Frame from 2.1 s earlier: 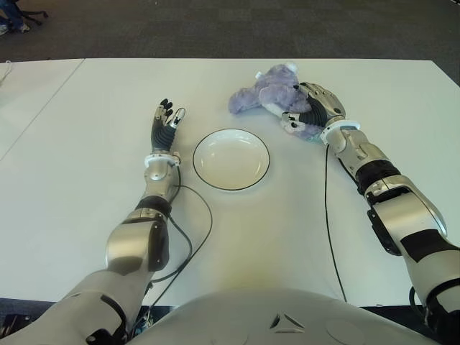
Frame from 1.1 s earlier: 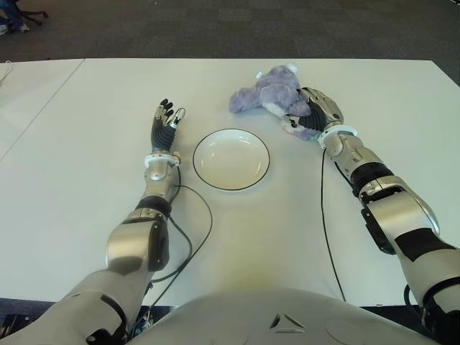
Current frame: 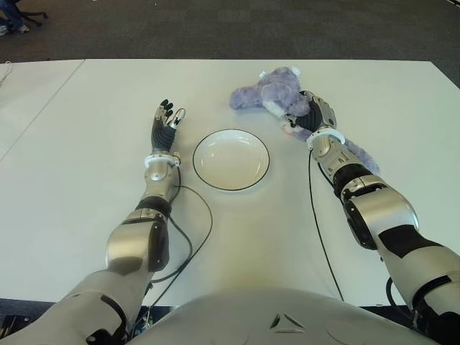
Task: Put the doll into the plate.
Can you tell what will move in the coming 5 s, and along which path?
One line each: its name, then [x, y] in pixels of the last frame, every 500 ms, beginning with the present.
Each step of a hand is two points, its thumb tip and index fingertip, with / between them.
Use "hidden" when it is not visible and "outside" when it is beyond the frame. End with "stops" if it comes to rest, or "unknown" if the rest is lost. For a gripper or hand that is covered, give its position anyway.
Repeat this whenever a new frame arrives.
purple plush rabbit: [291, 107] [294, 105] [294, 102] [288, 94] [277, 82] [272, 77] [267, 78] [255, 85] [239, 93] [230, 115] [228, 133]
right robot hand: [286, 116]/[297, 94] [290, 114]/[301, 94] [291, 110]/[303, 90] [286, 102]/[298, 78] [278, 94]/[290, 65] [277, 90]/[286, 60] [273, 91]/[281, 60] [264, 99]/[271, 65] [255, 109]/[258, 72] [250, 128]/[248, 93] [248, 145]/[244, 112]

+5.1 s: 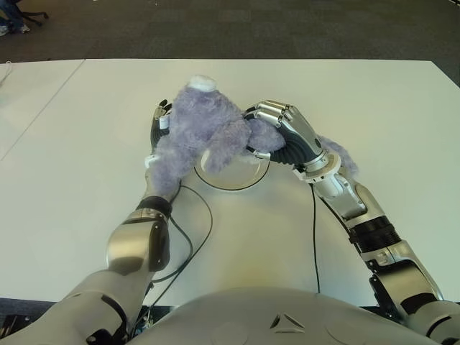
purple plush rabbit: [228, 137] [242, 141] [243, 138] [244, 138] [244, 137] [245, 134] [249, 127] [252, 124] [253, 123] [254, 121] [255, 120]
white plate with dark rim: [231, 160] [231, 159] [233, 157] [234, 156] [234, 156] [234, 154] [236, 149] [238, 145] [239, 144] stops
right robot hand: [247, 148]/[244, 116] [253, 151]/[254, 126] [252, 147]/[255, 123] [252, 147]/[255, 123] [253, 146]/[255, 122] [254, 144]/[256, 119] [254, 136]/[264, 113] [255, 137]/[267, 110] [255, 142]/[267, 99] [257, 140]/[270, 100] [258, 139]/[273, 100]

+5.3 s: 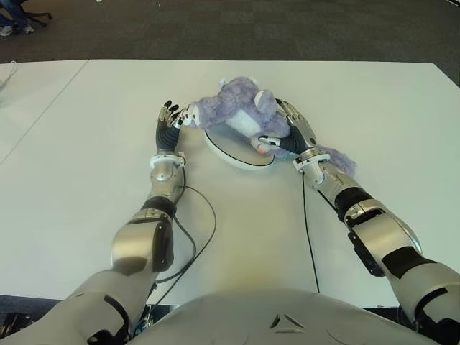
purple plush rabbit: [256, 119] [251, 120] [247, 122] [243, 129] stops
white plate with dark rim: [240, 140] [237, 144] [234, 149] stops
right robot hand: [259, 139]/[275, 101] [256, 139]/[269, 97] [253, 139]/[263, 94] [252, 139]/[258, 87] [259, 143]/[264, 83] [262, 145]/[268, 80] [262, 145]/[269, 81] [281, 120]/[292, 53] [323, 86]/[342, 32] [356, 68]/[381, 32] [359, 87]/[382, 72]

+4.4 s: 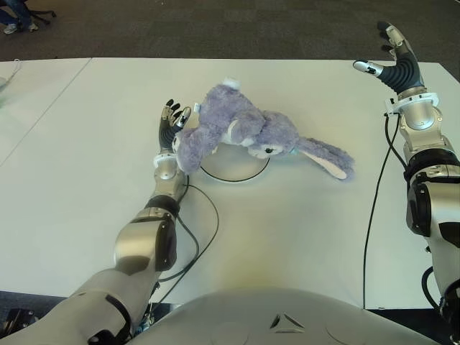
right robot hand: [354, 65]/[378, 24] [367, 80]/[390, 64] [326, 116]/[350, 103] [330, 116]/[348, 104] [333, 115]/[346, 105] [333, 115]/[343, 105] [320, 117]/[336, 102] [316, 118]/[339, 102] [316, 119]/[334, 104] stops

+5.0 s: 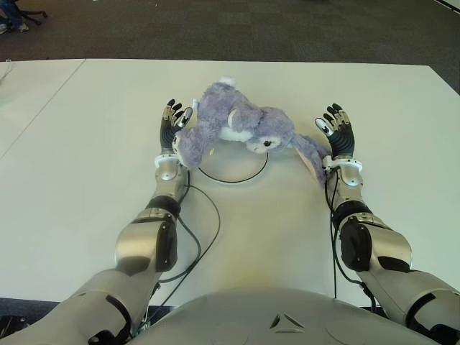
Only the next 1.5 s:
right robot hand: [316, 119]/[333, 105] [311, 124]/[333, 105] [308, 127]/[333, 105] [307, 127]/[335, 105]

